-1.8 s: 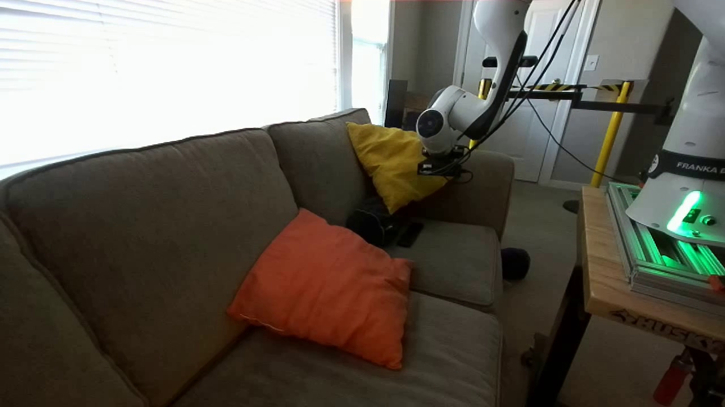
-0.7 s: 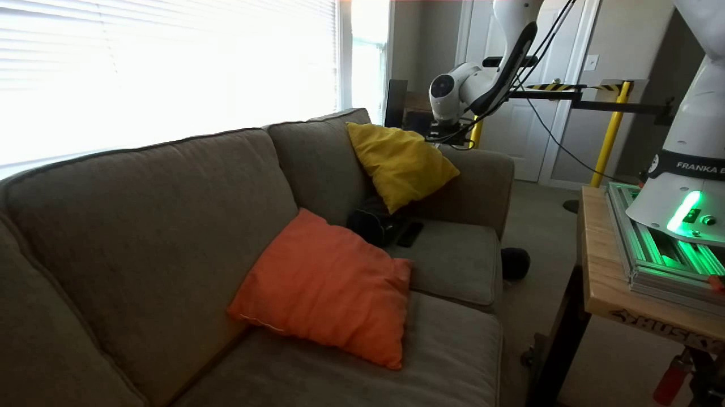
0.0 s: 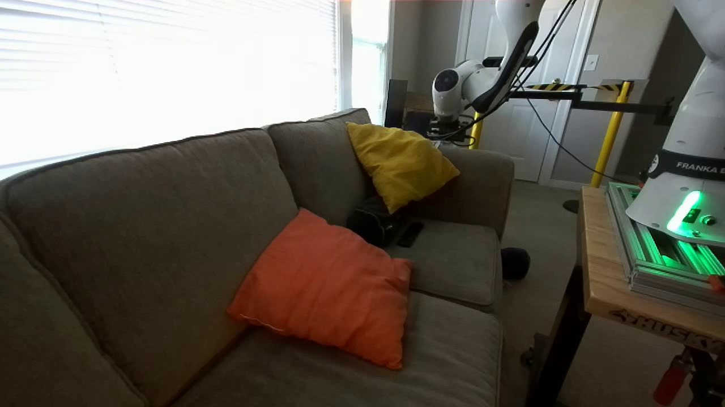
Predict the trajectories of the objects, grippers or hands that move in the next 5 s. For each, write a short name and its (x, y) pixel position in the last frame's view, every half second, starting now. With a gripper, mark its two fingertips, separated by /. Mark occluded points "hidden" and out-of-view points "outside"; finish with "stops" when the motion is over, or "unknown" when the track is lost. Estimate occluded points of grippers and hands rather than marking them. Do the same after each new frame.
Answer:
gripper: (454, 137)/(442, 135) (452, 136)/(440, 135) (456, 135)/(445, 134) (455, 135)/(444, 135) (452, 136)/(441, 136) (455, 139)/(444, 138) (458, 140)/(447, 140) (460, 144)/(449, 144) (463, 148)/(452, 147) stops

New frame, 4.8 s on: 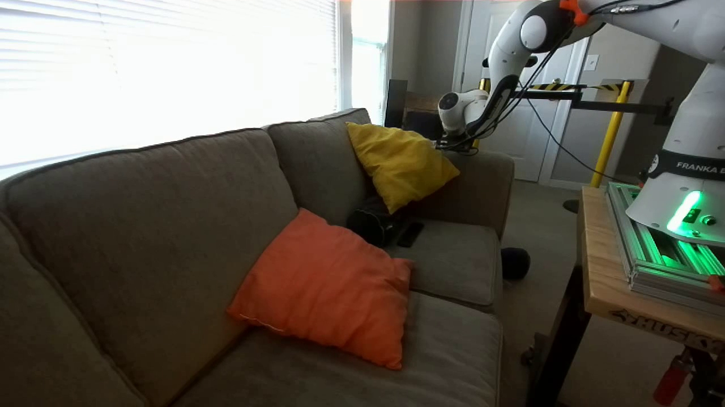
gripper: (466, 148)/(455, 148) (466, 150)/(455, 149) (466, 151)/(455, 150) (464, 149)/(446, 147) (439, 149)/(419, 150) (408, 134)/(387, 136) (395, 115)/(373, 118) (427, 88)/(404, 92) (413, 100)/(391, 104) (388, 118)/(369, 120) (382, 138)/(368, 140)

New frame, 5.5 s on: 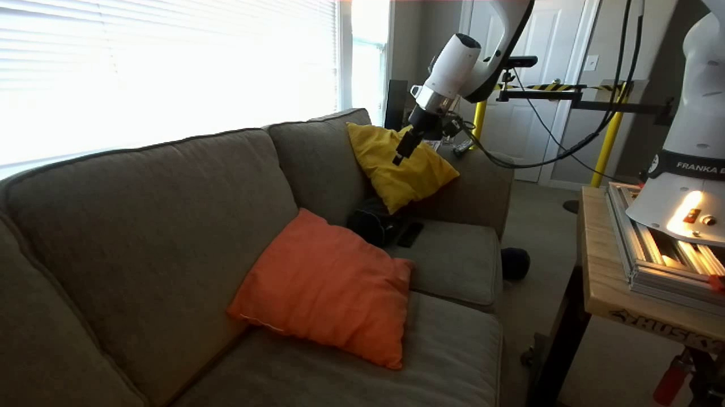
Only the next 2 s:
gripper: (406, 158)/(396, 164) (412, 162)/(403, 169) (443, 160)/(440, 166) (435, 133)/(439, 139) (420, 105)/(418, 110)

